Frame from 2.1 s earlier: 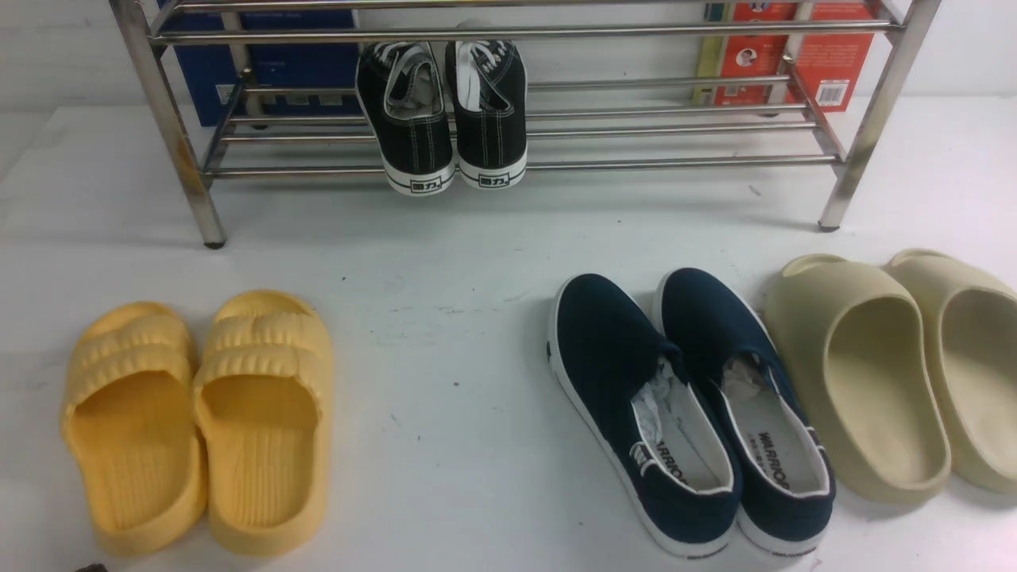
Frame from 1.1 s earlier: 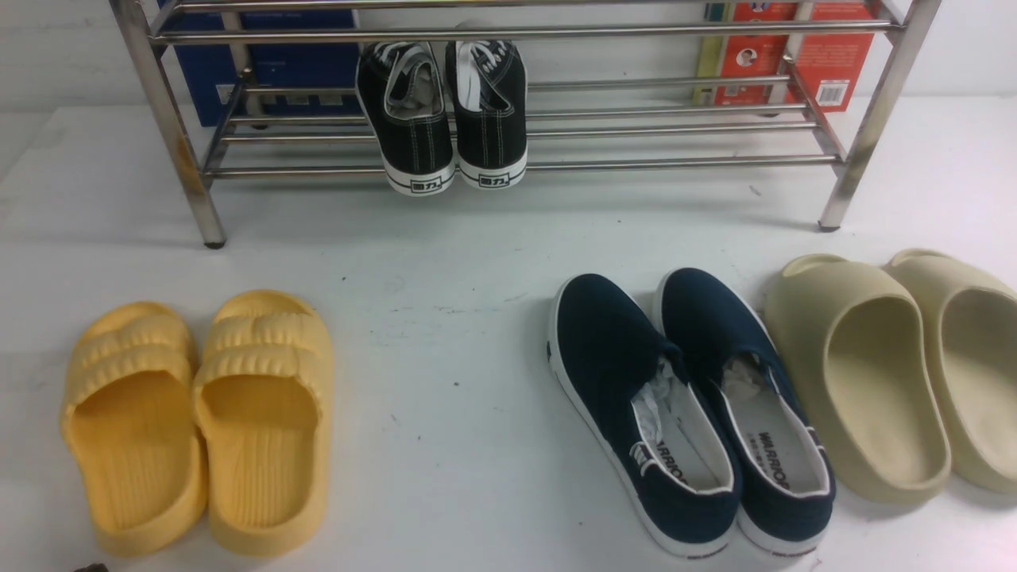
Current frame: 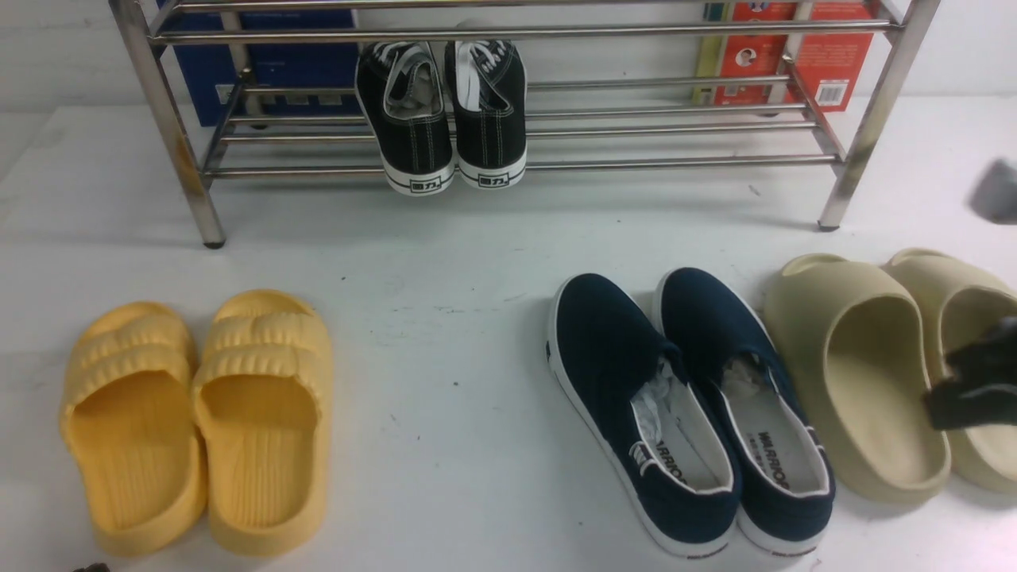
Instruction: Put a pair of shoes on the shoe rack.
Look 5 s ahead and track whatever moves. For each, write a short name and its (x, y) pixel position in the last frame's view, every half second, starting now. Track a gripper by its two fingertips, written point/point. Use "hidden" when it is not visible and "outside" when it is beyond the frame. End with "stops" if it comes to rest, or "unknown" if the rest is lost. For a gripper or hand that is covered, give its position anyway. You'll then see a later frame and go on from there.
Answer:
navy slip-on shoe: (644, 413) (644, 413) (642, 414) (638, 376) (634, 239) (622, 167) (612, 132) (613, 118) (614, 113) stops
robot's right gripper: (948, 413)/(950, 413) (654, 492)/(693, 446) (639, 521)/(648, 511) (614, 454)/(620, 450) (612, 289)/(617, 287) (593, 208)/(598, 207) (576, 180)/(581, 179) (575, 175)/(579, 174) (577, 171)/(581, 170) (581, 167)/(589, 164) (577, 130)/(604, 120)

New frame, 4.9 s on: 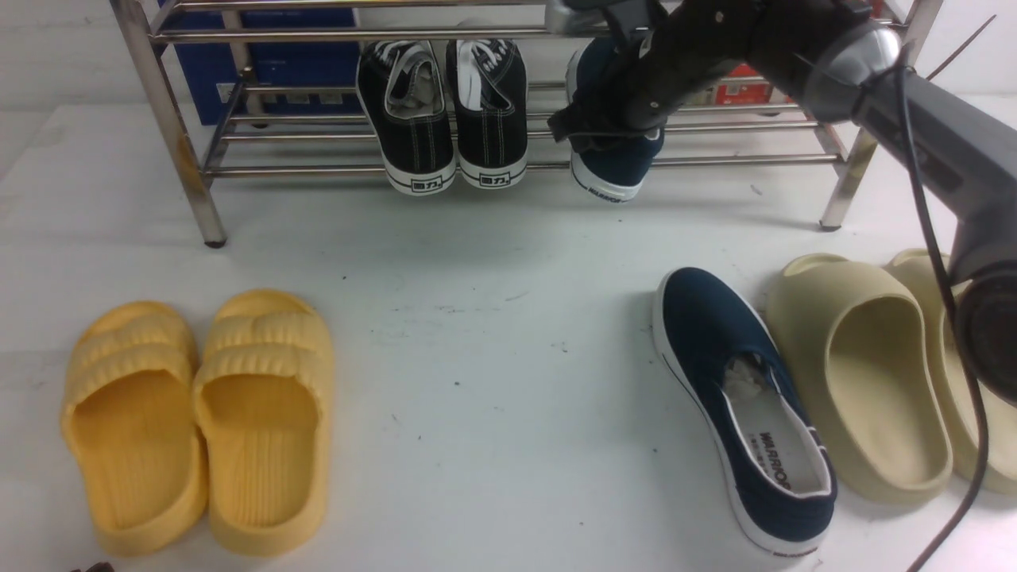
navy slip-on shoe: (617, 113) (634, 100) (615, 105) (598, 109) (590, 116) (585, 122) (585, 124) (587, 122) (590, 116) stops
robot's right gripper: (576, 138)/(600, 129) (591, 108)/(619, 98) (579, 128)/(584, 126) (573, 121)/(578, 118) (560, 119)/(591, 100) (587, 105)/(625, 93) (660, 147)/(661, 146) (609, 224)/(610, 224) (592, 206)/(593, 206) (596, 190)/(598, 189) (618, 217)/(621, 216)

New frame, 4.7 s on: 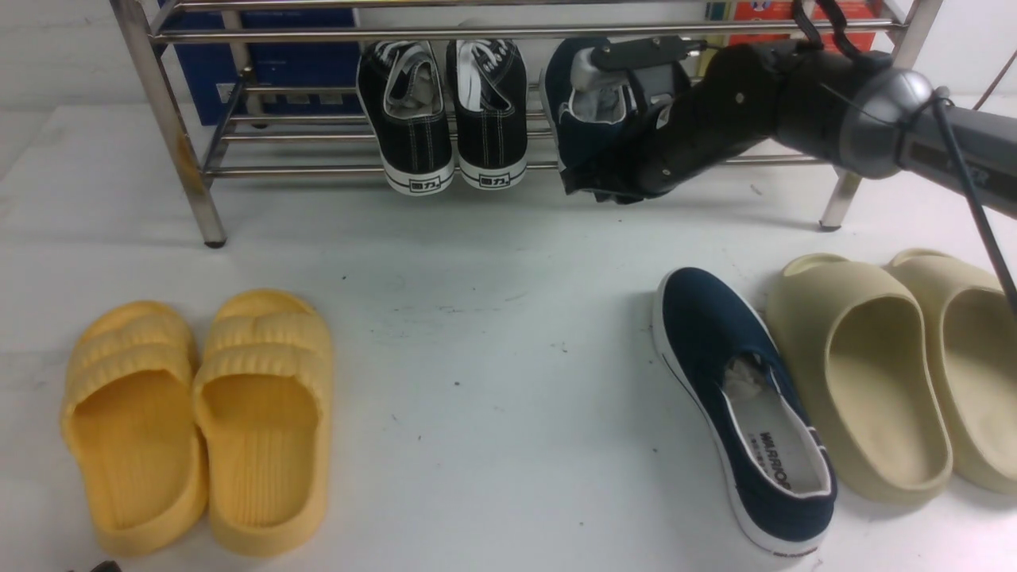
navy slip-on shoe: (745, 408) (745, 408) (745, 408) (751, 413) (767, 356) (757, 242) (726, 169) (702, 116) (698, 105) (690, 103) (683, 108)
robot's right gripper: (600, 190)/(603, 190) (679, 238)/(683, 237) (745, 457)/(778, 438) (744, 516)/(772, 500) (764, 458)/(769, 456) (738, 320)/(743, 318) (694, 211)/(698, 210) (663, 173)/(667, 173) (673, 151)/(677, 150) (660, 158)/(664, 157) (660, 163)/(664, 162)

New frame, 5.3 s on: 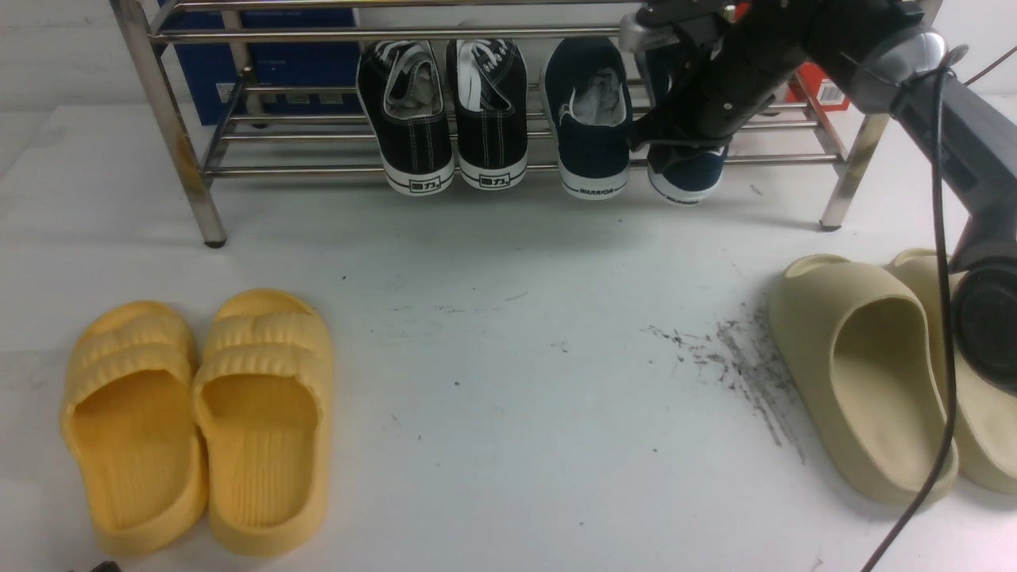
robot's right gripper: (657, 162)/(667, 158) (653, 143)/(683, 134) (670, 112)/(703, 104) (738, 153)/(746, 151) (702, 218)/(703, 218) (703, 199)/(704, 199) (704, 183)/(707, 183) (709, 186)/(713, 186) (765, 177)/(773, 175) (889, 280)/(891, 280) (932, 348)/(934, 347)

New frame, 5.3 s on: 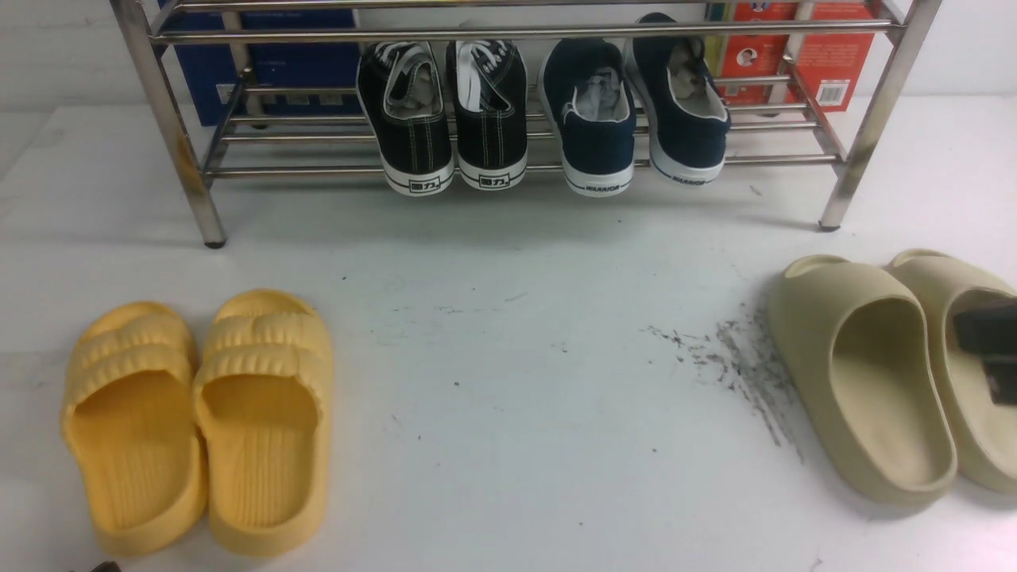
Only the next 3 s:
robot's right gripper: (968, 325)/(969, 324) outside outside outside stops

